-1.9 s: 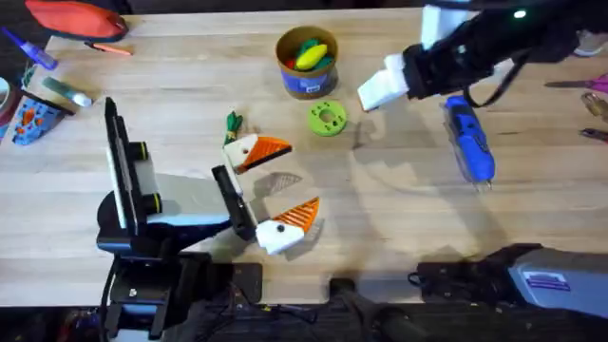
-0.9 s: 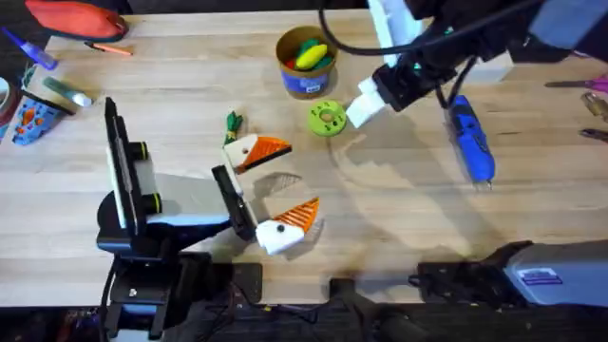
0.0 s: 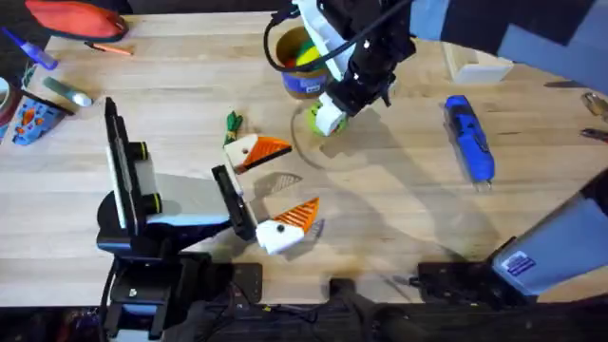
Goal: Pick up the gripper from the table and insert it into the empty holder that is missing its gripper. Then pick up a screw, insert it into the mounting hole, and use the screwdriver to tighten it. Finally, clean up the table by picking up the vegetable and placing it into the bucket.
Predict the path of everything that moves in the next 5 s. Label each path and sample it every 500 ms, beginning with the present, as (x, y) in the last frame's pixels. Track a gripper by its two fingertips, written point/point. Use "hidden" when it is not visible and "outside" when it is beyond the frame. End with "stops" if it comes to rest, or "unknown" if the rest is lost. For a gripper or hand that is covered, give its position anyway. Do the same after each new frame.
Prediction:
right gripper: (327, 125)/(334, 117) (325, 123)/(333, 114) (324, 120)/(332, 111) (324, 117)/(331, 108) (323, 115)/(331, 105) (323, 113)/(330, 105) (325, 111)/(329, 105) stops

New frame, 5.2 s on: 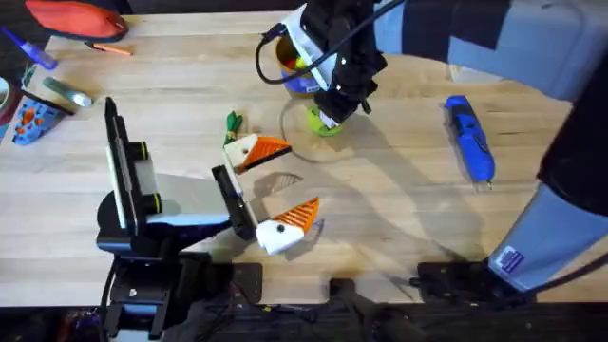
right gripper: (327, 107)/(330, 105) (335, 97)/(338, 94) (342, 91)/(345, 88) (346, 89)/(349, 86) (351, 87)/(354, 85) (335, 95)/(338, 92) (291, 117)/(292, 115) (269, 127)/(270, 125) (266, 128)/(267, 125) (255, 139)/(256, 136) (250, 143)/(251, 140)

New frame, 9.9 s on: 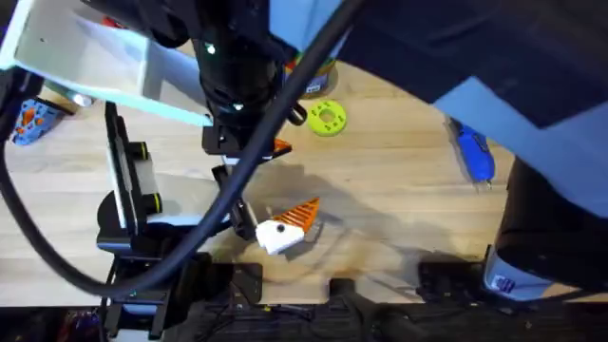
right gripper: (245, 151)/(246, 148) (245, 151)/(246, 148) (245, 152)/(246, 148) (245, 152)/(246, 148) (245, 152)/(246, 148) (245, 161)/(247, 143) (244, 171)/(248, 137) (252, 159)/(259, 122) (270, 142)/(280, 106) (366, 117)/(396, 95) (448, 127)/(510, 130)

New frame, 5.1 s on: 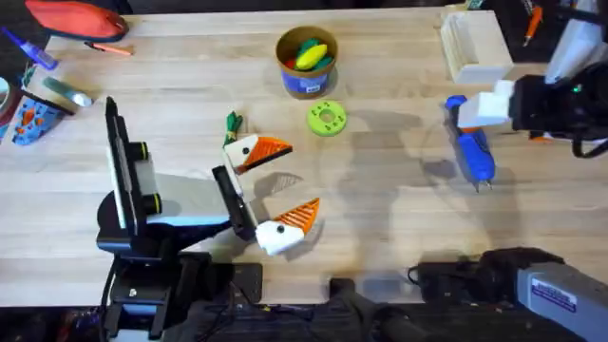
small black screw: (245, 150) (247, 155) (249, 160) (252, 164) (254, 170) (256, 175) stops
left gripper: (293, 148)/(319, 199) (294, 153)/(316, 193) (296, 157)/(313, 188) (298, 161)/(311, 183) (301, 164)/(308, 179) (303, 168)/(306, 174) stops
right gripper: (464, 131)/(532, 139) (465, 129)/(532, 137) (466, 126)/(533, 136) (464, 125)/(529, 133) (458, 126)/(520, 129) (452, 128)/(511, 124) (446, 131)/(503, 126) (440, 134)/(496, 132) (437, 136)/(489, 134) (440, 135)/(483, 131) (449, 133)/(478, 131)

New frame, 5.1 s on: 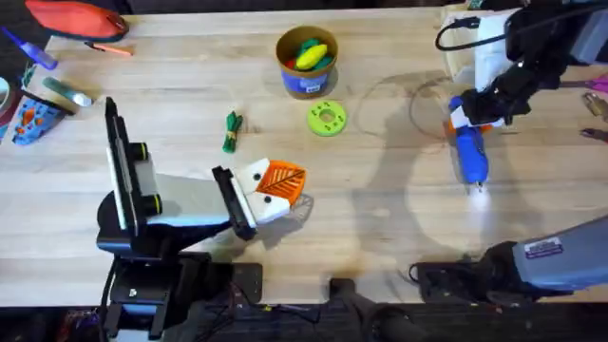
blue electric screwdriver: (468, 141) (476, 123) (497, 78) (409, 8) (357, 0) (295, 26) (266, 42) (237, 54) (220, 65) (212, 75) (205, 91)
right gripper: (450, 132)/(477, 131) (458, 113)/(485, 112) (477, 64)/(506, 63) outside outside (283, 0)/(293, 0) (247, 36)/(255, 4) (219, 65)/(231, 25) (206, 82)/(218, 40) (204, 102)/(211, 56) (200, 123)/(204, 74)

